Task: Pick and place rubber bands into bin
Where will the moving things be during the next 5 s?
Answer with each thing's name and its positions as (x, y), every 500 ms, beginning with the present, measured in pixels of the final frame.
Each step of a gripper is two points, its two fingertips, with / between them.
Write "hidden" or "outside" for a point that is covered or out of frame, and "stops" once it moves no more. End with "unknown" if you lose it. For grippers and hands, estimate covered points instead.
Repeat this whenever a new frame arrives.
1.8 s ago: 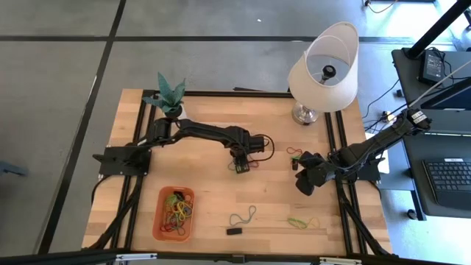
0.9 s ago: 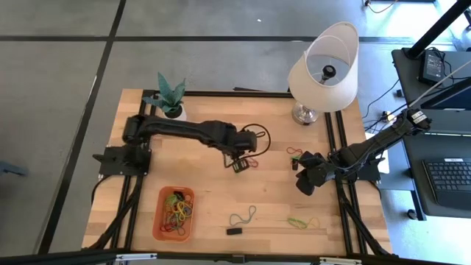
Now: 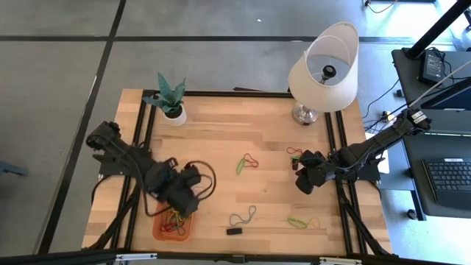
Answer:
robot's left gripper: (188, 187)/(188, 187) (171, 195)/(171, 195) (173, 191)/(173, 191) (170, 193)/(172, 198) (188, 178)/(189, 179) (229, 164)/(229, 165) (227, 138)/(227, 138) (229, 132)/(229, 132) stops
robot's right gripper: (296, 175)/(296, 175) (295, 175)/(295, 175) (293, 176)/(293, 176) (293, 176)/(293, 176) (292, 173)/(292, 172) (286, 162)/(286, 162) (299, 169)/(299, 169) (295, 170)/(302, 169) (291, 168)/(298, 168) (301, 176)/(301, 176) (299, 173)/(299, 173)

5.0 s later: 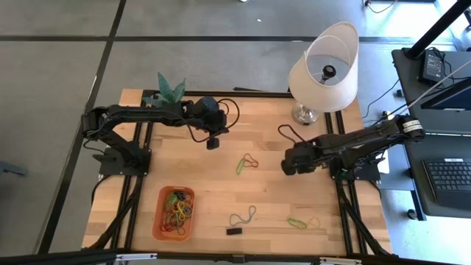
thick black band: hidden hidden (261, 144) (256, 138) (256, 147) (254, 154) (248, 158) hidden hidden hidden hidden
robot's left gripper: (229, 132)/(229, 132) (232, 130)/(232, 130) (247, 131)/(246, 136) (252, 132)/(253, 143) (260, 143)/(261, 152) (260, 152)/(260, 152) (258, 155)/(258, 156) (227, 167)/(227, 167) (185, 200)/(185, 200) (173, 220)/(174, 220) (166, 220)/(172, 222)
robot's right gripper: (299, 173)/(299, 173) (286, 166)/(286, 166) (260, 150)/(260, 150) (253, 143)/(253, 143) (254, 153)/(254, 153) (254, 157)/(254, 155) (255, 164)/(255, 156) (263, 169)/(264, 160) (264, 169)/(266, 160) (264, 165)/(265, 157) (263, 165)/(265, 157)

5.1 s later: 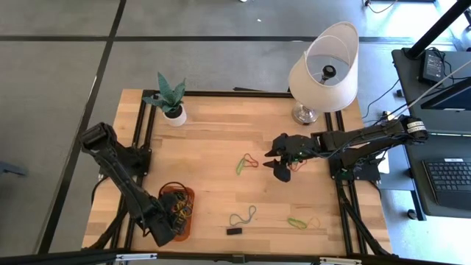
robot's left gripper: (166, 220)/(172, 222) (167, 203)/(172, 205) (183, 166)/(183, 167) (180, 159)/(180, 159) (183, 155)/(184, 159) (179, 156)/(181, 162) (177, 161)/(179, 164) (181, 158)/(181, 158) (185, 166)/(185, 166) (169, 205)/(169, 205) (175, 206)/(175, 206)
robot's right gripper: (263, 165)/(265, 157) (262, 165)/(264, 157) (264, 162)/(267, 156) (277, 169)/(278, 169) (276, 166)/(276, 166) (276, 166)/(276, 166) (275, 163)/(276, 163) (276, 166)/(277, 166) (278, 170)/(279, 169) stops

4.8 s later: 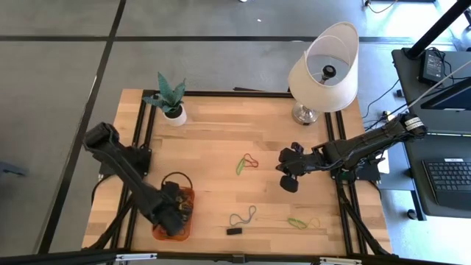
gray rubber band: (244, 217) (244, 217) (244, 217) (244, 217) (244, 217) (244, 214) (244, 201) (245, 187) (241, 174) (222, 162) (221, 164)
robot's left gripper: (173, 208)/(173, 208) (172, 208)/(175, 208) (180, 197)/(184, 199) (192, 175)/(192, 175) (192, 166)/(192, 166) (189, 169)/(189, 169) (190, 169)/(190, 169) (200, 163)/(201, 164) (217, 155)/(218, 167) (230, 159)/(230, 174) (231, 163)/(231, 167)
robot's right gripper: (277, 170)/(277, 169) (275, 170)/(276, 169) (274, 170)/(274, 169) (264, 172)/(264, 172) (246, 194)/(246, 194) (253, 211)/(252, 207) (254, 209)/(253, 206) (255, 194)/(255, 194) (239, 173)/(239, 173) (221, 159)/(221, 159) (222, 158)/(222, 158)

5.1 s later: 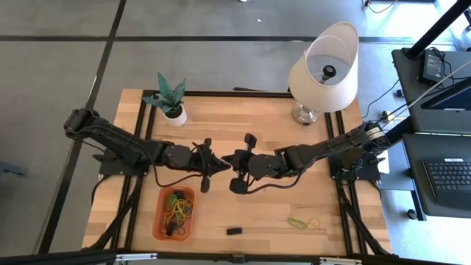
gray rubber band: (222, 164) hidden hidden hidden hidden hidden hidden (178, 223) stops
robot's left gripper: (231, 167)/(231, 167) (228, 168)/(228, 168) (207, 176)/(207, 176) (189, 194)/(189, 194) (178, 213)/(179, 213) (171, 214)/(177, 218) (179, 196)/(182, 199) (194, 172)/(194, 172) (206, 159)/(206, 159) (204, 157)/(204, 157) (200, 161)/(200, 161)
robot's right gripper: (223, 159)/(223, 159) (226, 163)/(229, 157) (254, 177)/(257, 170) (282, 190)/(283, 186) (282, 193)/(283, 190) (283, 195)/(283, 192) (280, 189)/(281, 187) (276, 175)/(276, 175) (276, 168)/(276, 168) (297, 167)/(298, 167) (291, 170)/(297, 170)

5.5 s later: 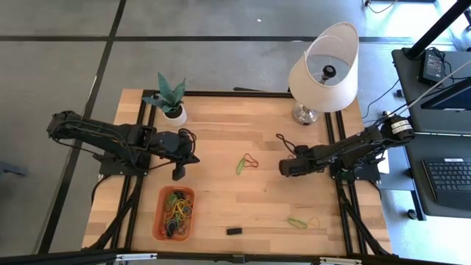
red rubber band: (297, 163) hidden (294, 158) (284, 164) (273, 170) (263, 176) (261, 180) (219, 188) (197, 199) (184, 205) (183, 206)
robot's left gripper: (200, 161)/(200, 161) (202, 159)/(202, 160) (218, 159)/(218, 164) (249, 164)/(250, 176) (267, 164)/(269, 176) (266, 173)/(266, 174) (259, 177)/(259, 178) (218, 190)/(218, 190) (183, 208)/(183, 208) (178, 213)/(178, 214) (175, 214)/(181, 216)
robot's right gripper: (296, 169)/(298, 169) (297, 170)/(297, 170) (296, 159)/(296, 159) (266, 164)/(266, 164) (264, 169)/(264, 169) (265, 171)/(265, 171) (273, 173)/(274, 168) (275, 174)/(277, 168) (272, 183)/(274, 178) stops

